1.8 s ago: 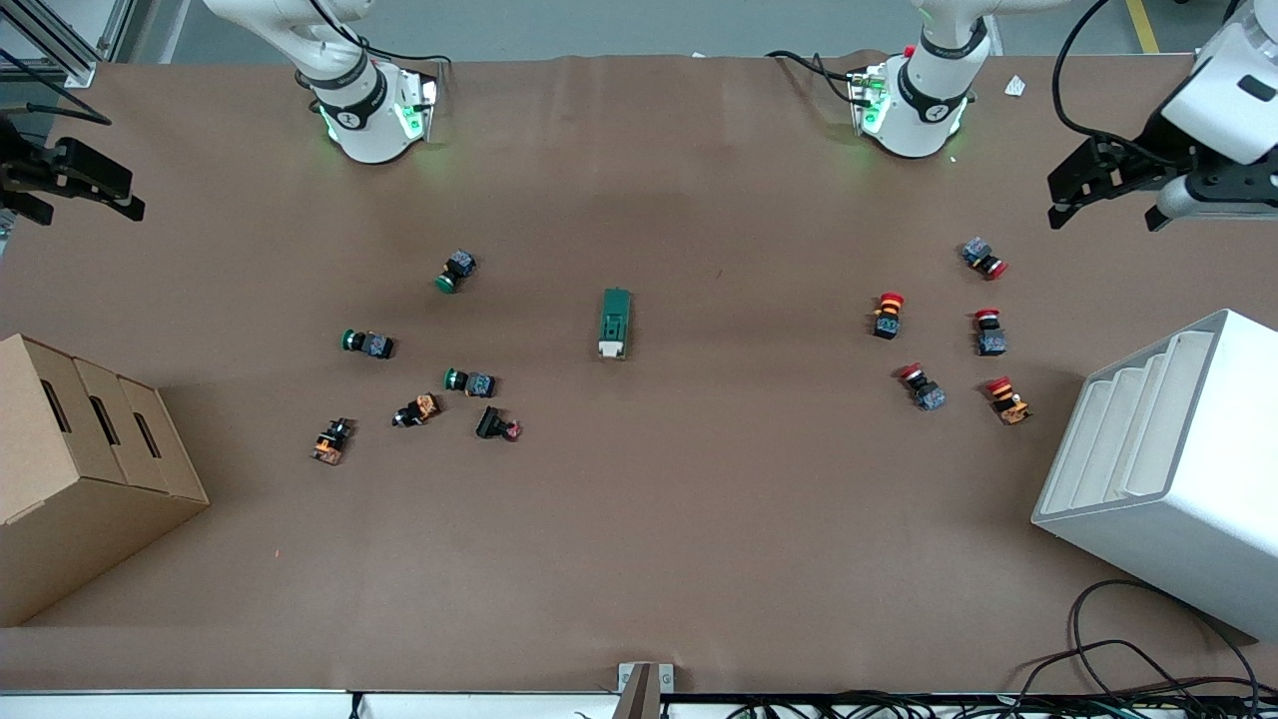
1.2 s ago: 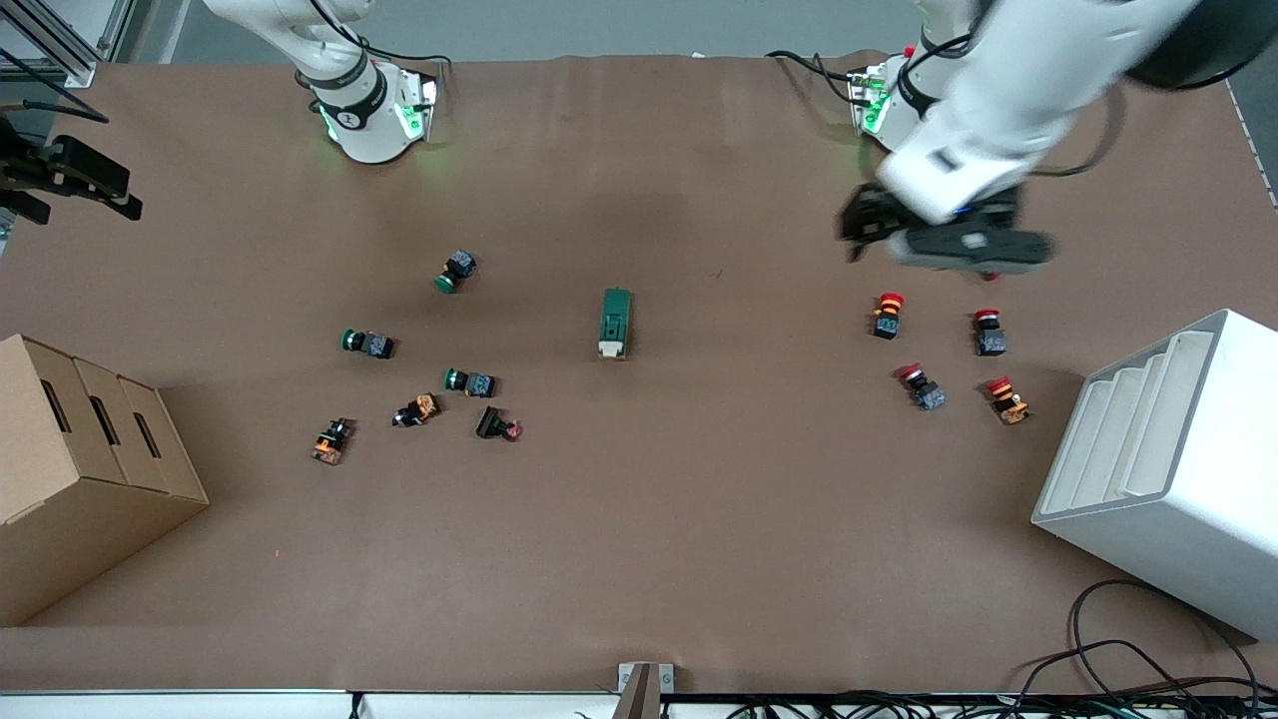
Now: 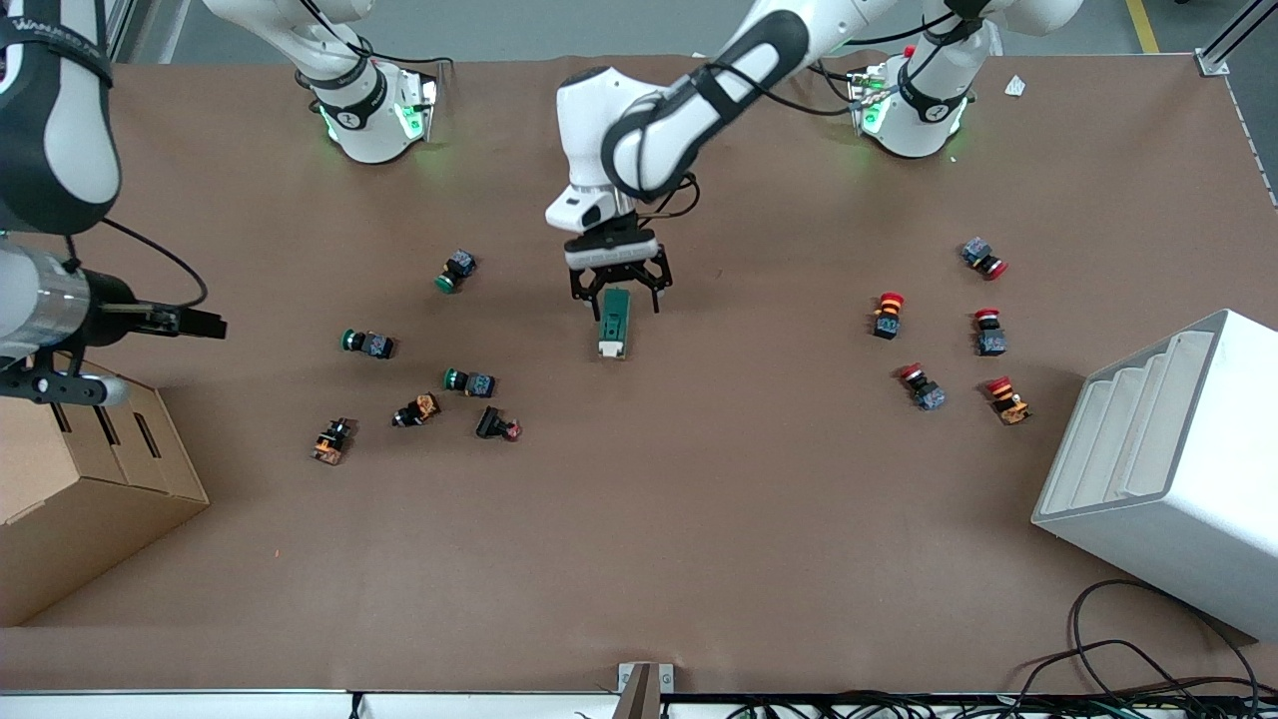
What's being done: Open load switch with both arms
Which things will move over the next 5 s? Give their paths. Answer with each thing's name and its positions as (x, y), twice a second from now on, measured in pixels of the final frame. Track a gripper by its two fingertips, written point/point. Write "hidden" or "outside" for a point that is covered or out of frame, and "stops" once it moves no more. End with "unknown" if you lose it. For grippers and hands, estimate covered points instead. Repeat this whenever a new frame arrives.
white lever of green load switch: (611, 350) (611, 350) (611, 350) (611, 350) hidden hidden hidden hidden hidden hidden (613, 306)
robot's left gripper: (601, 319)/(655, 311) (591, 310)/(642, 309) (583, 298)/(632, 300) (595, 303)/(642, 304) stops
robot's right gripper: (153, 323)/(221, 329) (310, 300)/(363, 341) (477, 317)/(502, 372) (566, 326)/(577, 378) (594, 317)/(601, 368) (603, 307)/(610, 358) (605, 283)/(615, 335) (602, 260)/(613, 312) (602, 250)/(614, 300) (600, 249)/(612, 298) (545, 281)/(572, 329)

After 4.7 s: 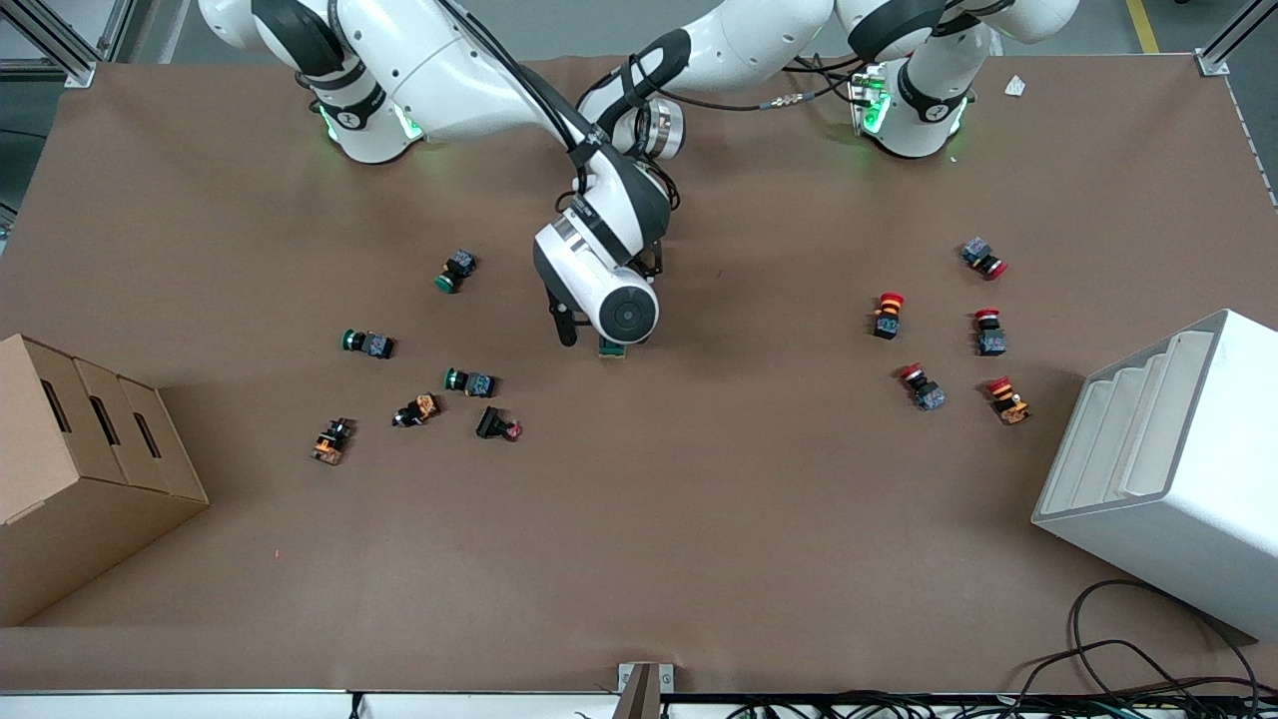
robot's left gripper: (595, 296)/(642, 299) (595, 296)/(642, 299) (597, 300)/(644, 301) (567, 292)/(621, 282) (597, 302)/(661, 288) (673, 321)/(748, 307) (768, 317)/(852, 306) (827, 321)/(914, 315) (912, 307)/(1005, 302) (986, 272)/(1083, 275) (1029, 238)/(1121, 245)
robot's right gripper: (598, 253)/(611, 302) (477, 315)/(515, 359) (320, 375)/(382, 398) (220, 395)/(290, 403) (164, 390)/(238, 393) (148, 382)/(222, 385) (141, 376)/(217, 378) (129, 345)/(206, 347) (110, 288)/(190, 289) (84, 235)/(167, 238) (76, 224)/(160, 227)

